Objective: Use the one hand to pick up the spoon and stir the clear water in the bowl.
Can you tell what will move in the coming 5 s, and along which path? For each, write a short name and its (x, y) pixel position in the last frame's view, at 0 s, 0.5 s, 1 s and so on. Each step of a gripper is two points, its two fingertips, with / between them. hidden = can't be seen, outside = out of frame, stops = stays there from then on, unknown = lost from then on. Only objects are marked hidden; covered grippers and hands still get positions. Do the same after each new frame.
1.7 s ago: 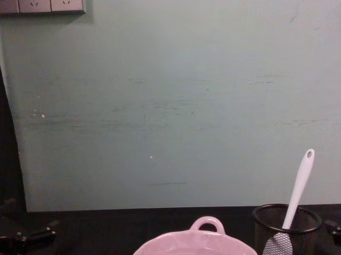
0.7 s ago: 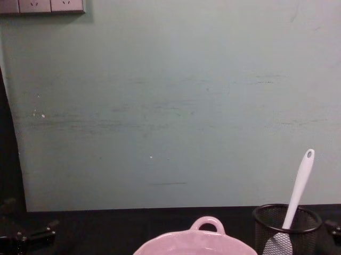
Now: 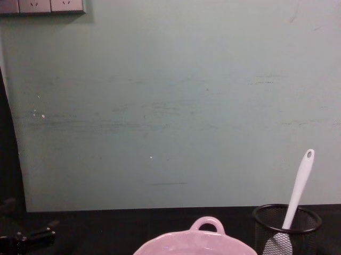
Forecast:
white silicone spatula: (290, 214) (290, 214) (290, 214) (290, 214) (290, 213) (291, 207) (297, 183) (269, 139) (235, 127) (198, 195) (169, 222)
robot's right gripper: outside (327, 171)/outside (297, 166)/(325, 179) (284, 162)/(312, 176) (289, 165)/(307, 174) (298, 168)/(303, 171) (303, 141)/(307, 142) (311, 56)/(315, 56) (226, 78)/(230, 77) (207, 156)/(211, 154) (166, 178)/(171, 175)

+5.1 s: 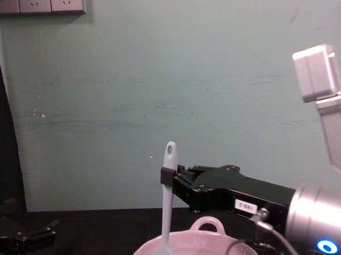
white silicone spatula: (167, 219) (209, 204) (212, 219) (209, 207) (210, 200) (212, 219) (204, 214) (203, 205) (192, 218) (195, 224) (207, 226)
robot's right gripper: (166, 174)/(170, 172) (202, 161)/(207, 158) (209, 172)/(213, 170) (169, 170)/(175, 168) (212, 152)/(217, 150) (212, 174)/(217, 172) (167, 172)/(173, 170) (211, 156)/(217, 154) (216, 170)/(222, 168) (169, 171)/(174, 169) (209, 154)/(214, 151)

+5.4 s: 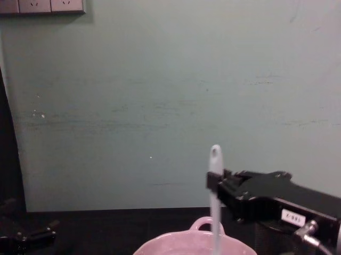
white silicone spatula: (216, 227) (164, 224) (203, 208) (215, 221) (220, 214) (225, 206) (204, 218) (197, 217) (216, 214) (201, 214) (179, 207)
robot's right gripper: (211, 178)/(217, 175) (161, 176)/(167, 174) (195, 165)/(201, 162) (210, 174)/(216, 171) (162, 174)/(168, 172) (205, 154)/(211, 152) (214, 178)/(220, 176) (177, 175)/(183, 173) (221, 166)/(226, 164) (195, 181)/(201, 179) (172, 162)/(178, 160)

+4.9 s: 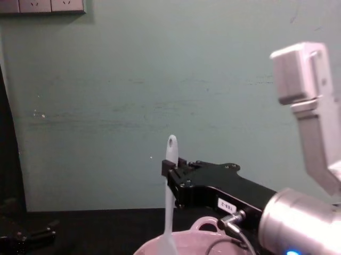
white silicone spatula: (169, 209) (219, 200) (198, 224) (186, 217) (209, 217) (179, 228) (190, 215) (194, 212) (170, 219) (186, 212) (209, 212)
robot's right gripper: (167, 165)/(173, 163) (212, 156)/(218, 154) (191, 185)/(197, 182) (175, 163)/(181, 161) (214, 167)/(220, 165) (160, 190)/(166, 188) (174, 167)/(179, 165) (212, 164)/(218, 163) (162, 170)/(168, 169) (181, 160)/(186, 159) (208, 166)/(213, 164)

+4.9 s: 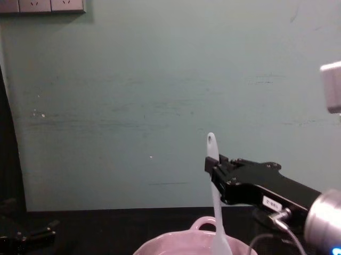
white silicone spatula: (217, 209) (178, 226) (207, 188) (262, 133) (300, 132) (298, 176) (297, 201) (298, 208) (297, 210) (296, 211) (298, 213)
robot's right gripper: (210, 162)/(215, 160) (171, 175)/(177, 173) (202, 142)/(208, 141) (272, 68)/(277, 69) (317, 77)/(321, 79) (305, 129)/(309, 131) (303, 155)/(306, 156) (304, 161)/(308, 163) (303, 166)/(306, 167) (299, 163)/(307, 168) (292, 160)/(312, 170)

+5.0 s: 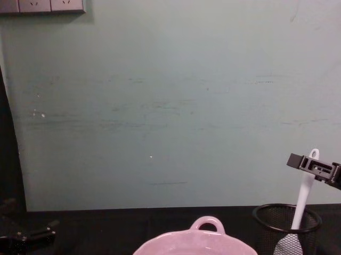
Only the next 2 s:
robot's right gripper: (292, 160)/(312, 170) (286, 174)/(316, 170) (320, 177)/outside outside outside

